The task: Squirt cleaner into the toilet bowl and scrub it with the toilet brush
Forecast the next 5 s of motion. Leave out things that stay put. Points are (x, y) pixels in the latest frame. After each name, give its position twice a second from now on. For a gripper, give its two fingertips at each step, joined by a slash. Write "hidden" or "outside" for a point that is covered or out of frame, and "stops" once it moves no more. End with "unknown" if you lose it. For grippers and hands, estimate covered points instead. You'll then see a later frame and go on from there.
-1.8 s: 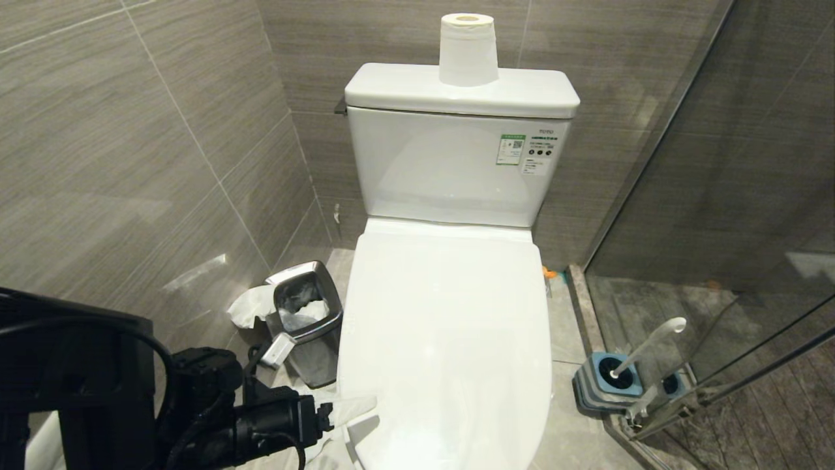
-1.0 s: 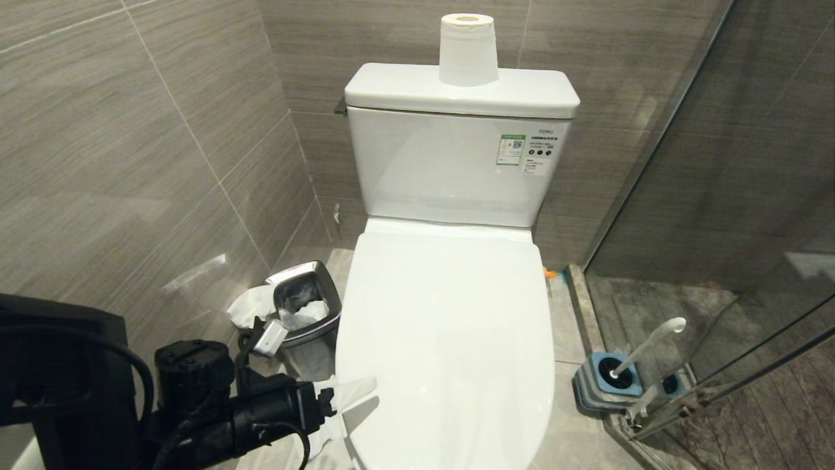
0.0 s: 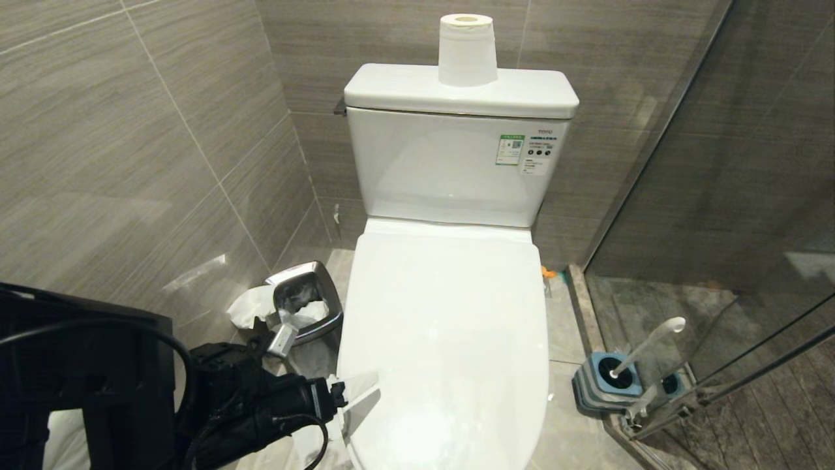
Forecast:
white toilet lid: (445, 359) (445, 359) (445, 359) (445, 359) (445, 359) (446, 358) (447, 356) (447, 352) (448, 346) (450, 341) (450, 333)
white toilet seat: hidden hidden hidden hidden hidden hidden (447, 363) (447, 360) (448, 355) (450, 350) (450, 343)
robot's left gripper: (337, 380)/(375, 376) (335, 381)/(373, 377) (340, 389)/(379, 386) (347, 397)/(388, 399) (358, 417)/(400, 422) (361, 410)/(402, 402) (370, 390)/(406, 377) (363, 381)/(397, 363) (355, 382)/(388, 364) (366, 370)/(396, 351) (364, 359)/(392, 341)

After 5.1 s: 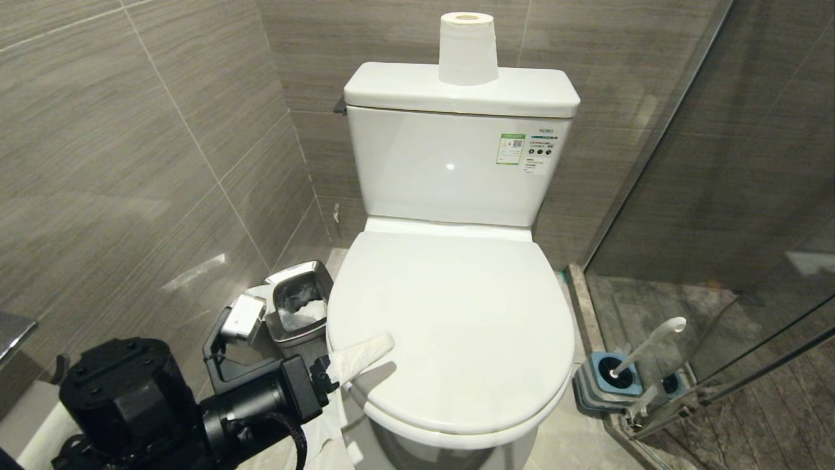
white toilet lid: (450, 332) (453, 304) (454, 275) (456, 233) (459, 184) (460, 161) (461, 143) (462, 133) (460, 127) stops
white toilet seat: (450, 342) (453, 315) (454, 287) (455, 245) (458, 195) (459, 169) (460, 151) (461, 139) (460, 132) (459, 126) (458, 124)
robot's left gripper: (363, 358)/(392, 340) (370, 319)/(395, 298) (364, 288)/(383, 263) (359, 236)/(377, 206) (349, 181)/(367, 143) (345, 138)/(362, 100) (354, 140)/(377, 120) (359, 130)/(387, 121) (351, 118)/(380, 112) (352, 132)/(381, 132) (369, 152)/(399, 156)

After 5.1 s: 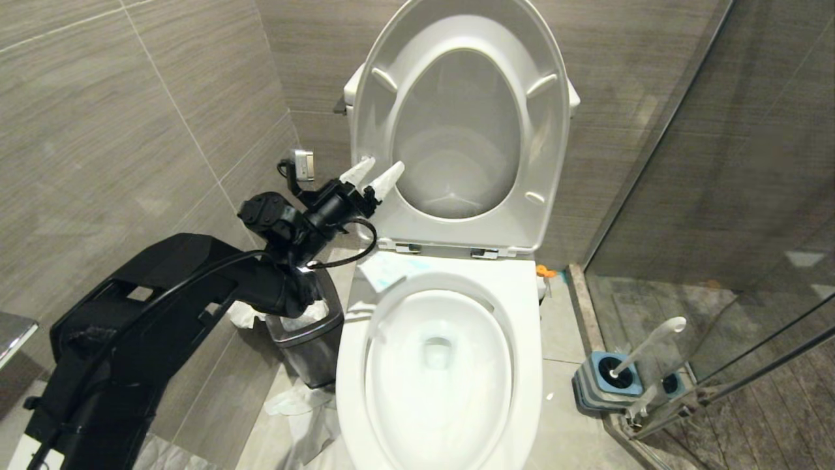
robot's left gripper: (373, 158)/(402, 163) (377, 165)/(408, 172) (381, 171)/(412, 180) (385, 177)/(416, 187) (383, 180)/(415, 190) (361, 179)/(395, 184) (360, 185)/(394, 188) (354, 189)/(388, 190) (328, 166)/(360, 156) (355, 131)/(383, 84) (304, 139)/(355, 85)

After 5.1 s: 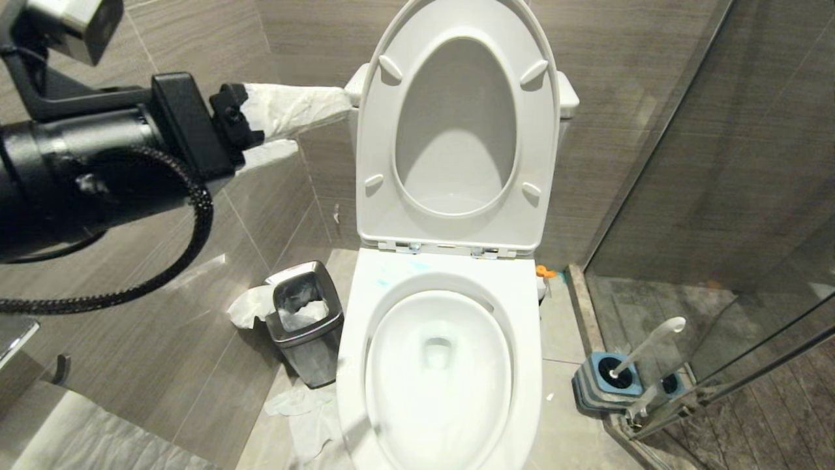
robot's left gripper: (288, 138)/(344, 95) (179, 93)/(258, 74) (161, 77)/(216, 63) (89, 23)/(91, 22) outside outside outside outside outside outside outside

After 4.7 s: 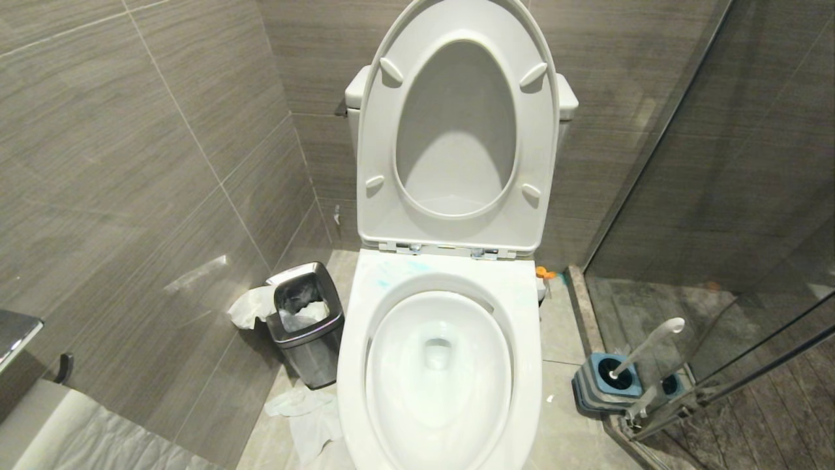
robot's right gripper: outside outside outside outside outside outside outside outside (778, 301)/(779, 301) (697, 277)/(698, 277) (657, 299)/(658, 299)

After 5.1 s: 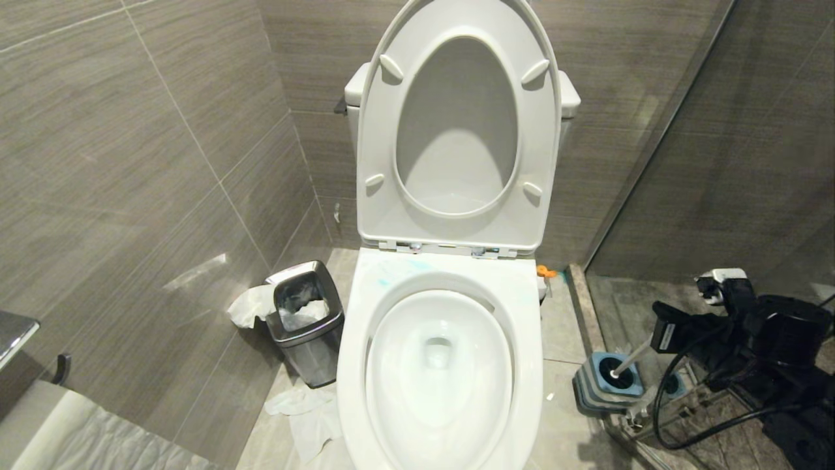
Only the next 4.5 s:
robot's right gripper: (654, 305)/(655, 305) (645, 324)/(646, 324) (644, 330)/(645, 330) (640, 327)/(641, 327) (635, 325)/(635, 325) (629, 326)/(633, 326) (613, 322)/(646, 325) (608, 322)/(653, 328) stops

